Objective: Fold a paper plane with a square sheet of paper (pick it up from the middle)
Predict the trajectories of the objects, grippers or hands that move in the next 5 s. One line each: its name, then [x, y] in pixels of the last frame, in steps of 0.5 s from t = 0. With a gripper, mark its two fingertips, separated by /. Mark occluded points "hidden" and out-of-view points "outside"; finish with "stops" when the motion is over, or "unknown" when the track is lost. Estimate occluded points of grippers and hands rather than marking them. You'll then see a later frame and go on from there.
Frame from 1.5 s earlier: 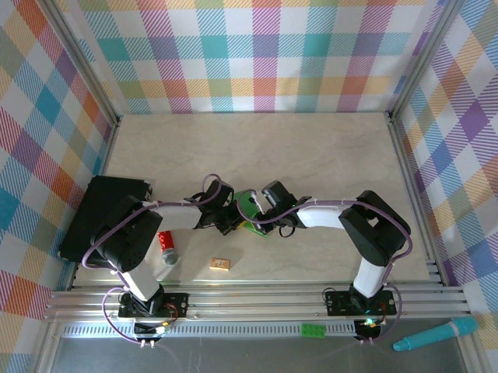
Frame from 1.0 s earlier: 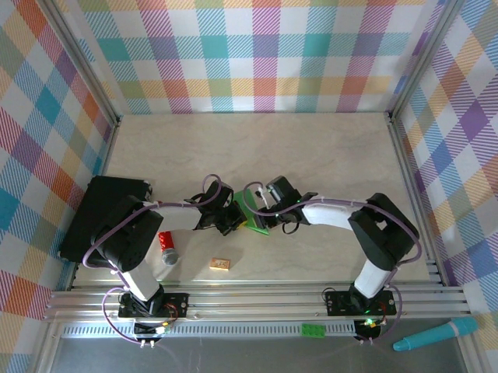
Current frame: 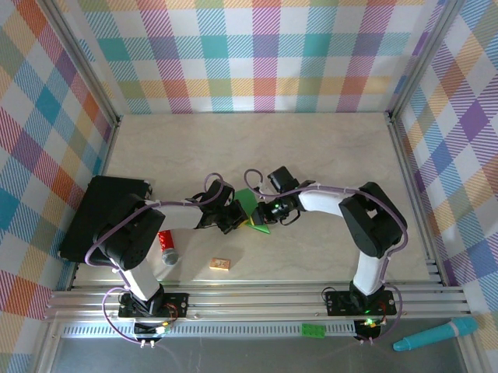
robot's left gripper: [246, 220]/[246, 220] [247, 220]/[247, 220] [247, 220]/[247, 220] [247, 220]/[247, 220] [248, 219]/[248, 219] [248, 219]/[248, 219] [250, 215]/[250, 215] [258, 218]/[258, 218] [254, 220]/[254, 219] [233, 211]/[233, 211] [231, 202]/[231, 202]
robot's right gripper: [252, 223]/[253, 223] [253, 227]/[254, 226] [254, 227]/[256, 226] [261, 229]/[262, 229] [270, 236]/[272, 235] [263, 226]/[265, 226] [265, 228]/[265, 228] [265, 228]/[265, 228] [266, 228]/[266, 228] [265, 227]/[266, 227] [259, 219]/[262, 219]

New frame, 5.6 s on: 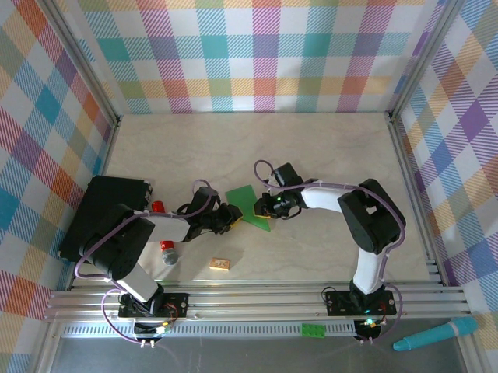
robot's left gripper: [239, 219]/[242, 216] [236, 219]/[240, 215] [237, 218]/[241, 213] [239, 214]/[242, 210] [241, 211]/[245, 207] [241, 212]/[244, 208] [242, 211]/[242, 211] [243, 200]/[243, 199] stops
robot's right gripper: [255, 214]/[258, 214] [256, 211]/[260, 212] [257, 212]/[261, 214] [258, 212]/[262, 213] [258, 212]/[262, 213] [258, 212]/[262, 213] [257, 209]/[266, 211] [258, 209]/[268, 205] [253, 219]/[261, 213] stops

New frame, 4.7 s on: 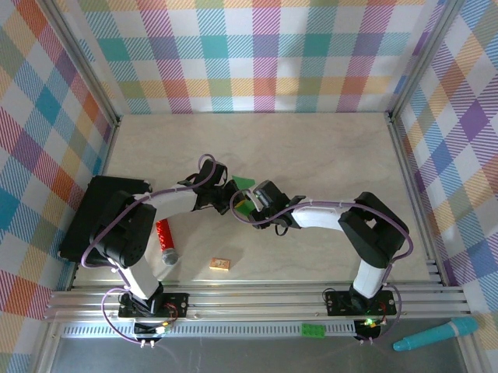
robot's left gripper: [244, 200]/[244, 200] [245, 201]/[245, 201] [244, 202]/[244, 202] [243, 203]/[244, 202] [227, 195]/[234, 188] [220, 202]/[227, 195] [219, 213]/[225, 207] [233, 212]/[237, 207] [236, 212]/[239, 208] [236, 212]/[239, 208] [235, 208]/[239, 203]

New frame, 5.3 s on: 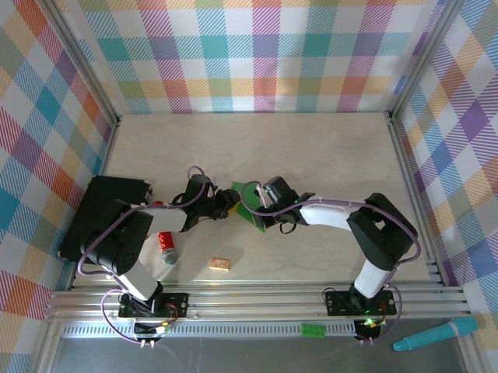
green folded paper: [247, 203] [247, 203] [247, 204] [247, 204] [246, 200] [245, 198] [244, 197] [244, 197] [242, 199] [240, 201] [237, 202]
robot's left gripper: [238, 205]/[242, 200] [240, 210]/[246, 203] [243, 211]/[248, 206] [245, 211]/[247, 210] [246, 204]/[247, 204] [245, 202]/[246, 202] [246, 203]/[246, 203] [246, 203]/[246, 203] [245, 204]/[246, 203] [237, 203]/[243, 199] [223, 192]/[229, 186]
robot's right gripper: [256, 218]/[262, 216] [256, 217]/[261, 215] [258, 216]/[262, 214] [259, 215]/[263, 214] [258, 210]/[266, 206] [252, 220]/[260, 214] [251, 219]/[259, 214] [251, 217]/[257, 212] [252, 217]/[256, 214] [252, 217]/[255, 215] [250, 219]/[251, 218]

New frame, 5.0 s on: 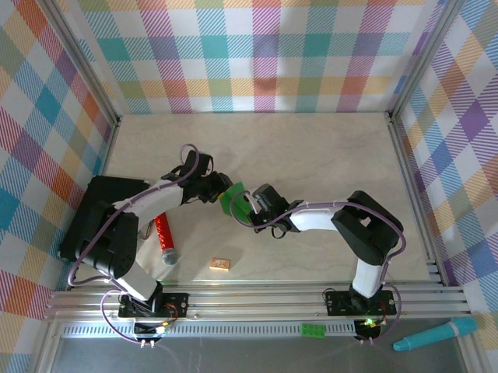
green folded paper: [237, 202] [237, 202] [238, 202] [240, 202] [240, 202] [240, 202] [240, 202] [240, 203] [243, 204] [246, 204] [247, 205]
robot's left gripper: [223, 192]/[229, 186] [220, 207]/[224, 204] [232, 210]/[234, 209] [234, 211]/[235, 210] [235, 210]/[236, 209] [235, 211]/[236, 210] [235, 211]/[236, 210] [231, 209]/[233, 207] [236, 209]/[240, 205] [241, 211]/[247, 205] [241, 211]/[248, 204]

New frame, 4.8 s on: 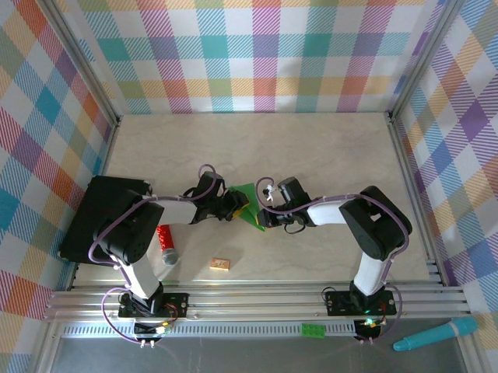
robot's left gripper: [242, 210]/[249, 203] [241, 212]/[251, 205] [240, 212]/[252, 206] [240, 212]/[252, 206] [240, 212]/[252, 206] [240, 212]/[252, 205] [243, 200]/[251, 195] [256, 201]/[257, 200] [255, 203]/[255, 203] stops
robot's right gripper: [257, 220]/[259, 220] [255, 220]/[260, 220] [258, 220]/[264, 220] [257, 217]/[260, 218] [257, 220]/[259, 221] [258, 221]/[259, 221] [260, 220]/[261, 221] [260, 221]/[261, 222] [261, 220]/[265, 222] [263, 224]/[265, 225] [263, 227]/[265, 228]

